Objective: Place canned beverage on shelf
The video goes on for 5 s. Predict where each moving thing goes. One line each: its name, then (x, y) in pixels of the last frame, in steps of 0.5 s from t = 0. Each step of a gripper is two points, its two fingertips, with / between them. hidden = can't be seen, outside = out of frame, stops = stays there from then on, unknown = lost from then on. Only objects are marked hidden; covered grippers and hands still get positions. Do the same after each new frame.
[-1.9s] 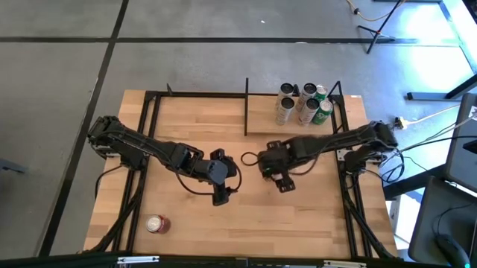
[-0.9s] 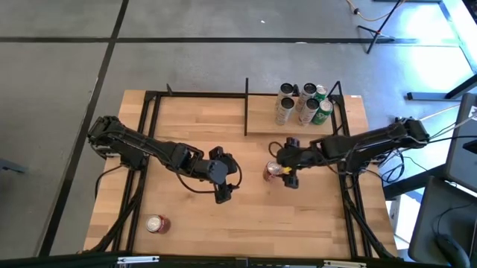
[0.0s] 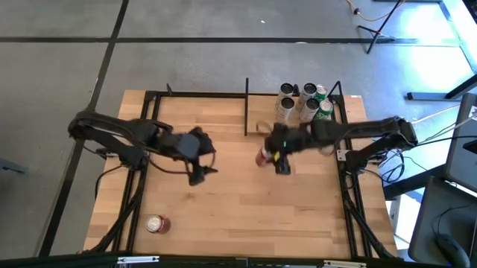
red soda can: (265, 156) (264, 102) (262, 102) stops
robot's left gripper: (216, 153)/(218, 170) (198, 123)/(200, 141) (197, 115)/(200, 132) (197, 113)/(200, 130) (197, 113)/(200, 130) (198, 115)/(201, 132) (202, 153)/(205, 169) (176, 202)/(183, 214) (156, 215)/(167, 232) (145, 214)/(158, 233) (148, 220)/(160, 237)
robot's right gripper: (267, 161)/(267, 147) (265, 106)/(269, 95) (262, 102)/(266, 92) (258, 106)/(262, 97) (258, 107)/(262, 96) (261, 106)/(266, 92) (261, 145)/(260, 129) (272, 188)/(270, 171) (271, 197)/(269, 180) stops

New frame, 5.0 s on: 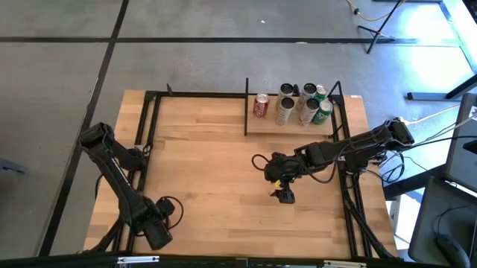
red soda can: (158, 224) (160, 224) hidden hidden (214, 196) (225, 185) (231, 190) (234, 193) stops
robot's left gripper: (148, 220)/(160, 237) (152, 228)/(164, 240) (161, 228)/(172, 233) (184, 213)/(193, 220) (208, 185)/(209, 197) (217, 172)/(214, 184) (227, 185)/(219, 196) (237, 183)/(228, 196) (241, 183)/(232, 197) (231, 173)/(231, 192) (190, 191)/(196, 210)
robot's right gripper: (271, 195)/(269, 178) (269, 196)/(267, 179) (271, 196)/(270, 178) (280, 187)/(279, 169) (287, 182)/(289, 163) (283, 168)/(288, 150) (285, 168)/(290, 151) (284, 169)/(289, 151) (285, 169)/(289, 151) (274, 171)/(278, 154) (245, 188)/(248, 170)

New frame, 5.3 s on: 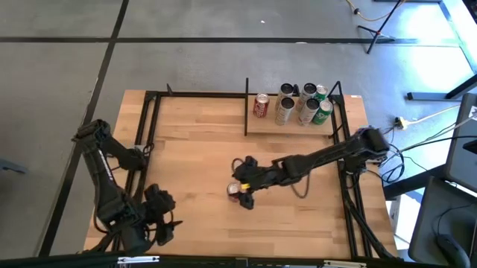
red soda can: (235, 192) (235, 192) (236, 189) (251, 164) (260, 124) (262, 117) stops
robot's left gripper: (176, 204)/(182, 221) (175, 202)/(180, 220) (176, 202)/(181, 220) (180, 197)/(186, 215) (185, 190)/(193, 207) (188, 186)/(196, 202) (188, 185)/(196, 202) (188, 186)/(195, 202) (190, 188)/(196, 204) (208, 178)/(208, 178) (219, 139)/(219, 139)
robot's right gripper: (229, 194)/(233, 176) (229, 196)/(233, 180) (230, 191)/(234, 179) (243, 172)/(247, 161) (254, 126)/(261, 117) (255, 115)/(264, 109) (254, 115)/(265, 109) (254, 113)/(267, 106) (253, 134)/(258, 124) (265, 166)/(265, 165) (278, 143)/(278, 142)

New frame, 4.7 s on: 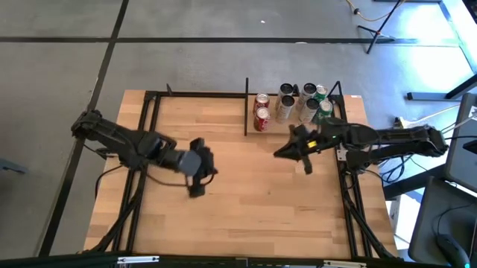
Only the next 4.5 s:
robot's left gripper: (217, 173)/(217, 173) (217, 130)/(217, 130) (212, 139)/(212, 139) (198, 147)/(198, 147) (188, 146)/(188, 147) (188, 157)/(188, 157) stops
robot's right gripper: (273, 156)/(273, 156) (277, 147)/(277, 146) (291, 143)/(291, 142) (295, 138)/(295, 137) (296, 141)/(296, 140) (300, 145)/(300, 144) (298, 149)/(298, 148) stops

